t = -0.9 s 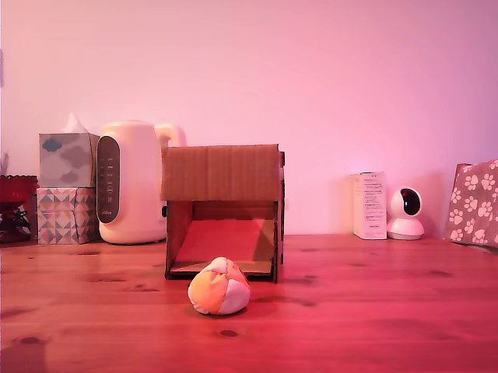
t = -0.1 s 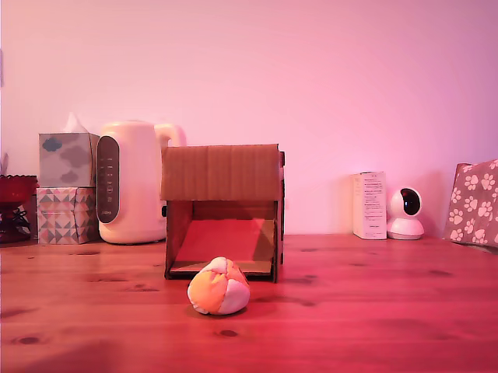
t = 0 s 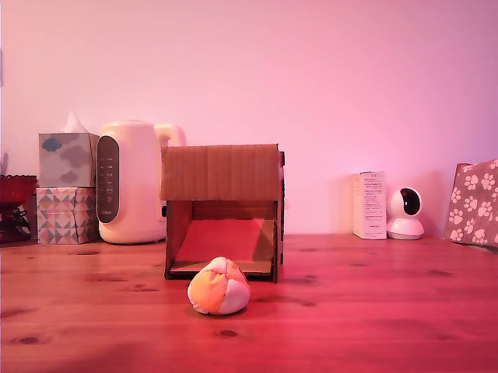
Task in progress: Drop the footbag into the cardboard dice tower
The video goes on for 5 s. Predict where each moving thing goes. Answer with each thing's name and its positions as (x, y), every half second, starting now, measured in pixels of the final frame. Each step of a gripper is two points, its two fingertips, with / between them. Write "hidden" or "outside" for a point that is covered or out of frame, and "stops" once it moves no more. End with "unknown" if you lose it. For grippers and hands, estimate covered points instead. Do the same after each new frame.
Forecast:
orange and white footbag: (219, 287) (219, 287) (219, 287) (219, 287) (219, 287) (219, 287) (219, 287) (202, 228) (190, 109) (202, 95) (220, 110)
gripper: outside outside (79, 120)/(79, 120) (147, 204)/(147, 204) (176, 219)/(208, 207) (200, 245)/(242, 241) (213, 288)/(248, 290) (213, 243)/(217, 242) (193, 117)/(197, 116) (199, 53)/(203, 51) (227, 102)/(231, 101)

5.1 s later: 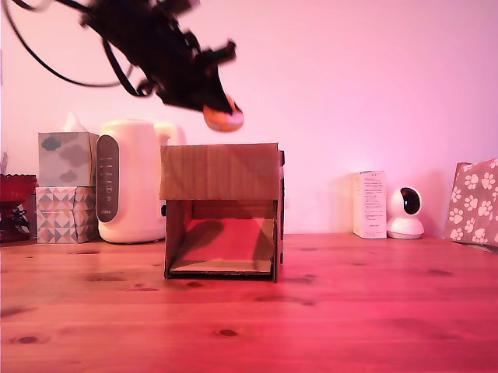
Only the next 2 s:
orange and white footbag: (223, 113) (220, 196) (212, 269) stops
gripper: (230, 114)/(233, 113) (226, 114)/(240, 110) (221, 88)/(231, 84) (211, 65)/(212, 65) (148, 83)/(149, 83)

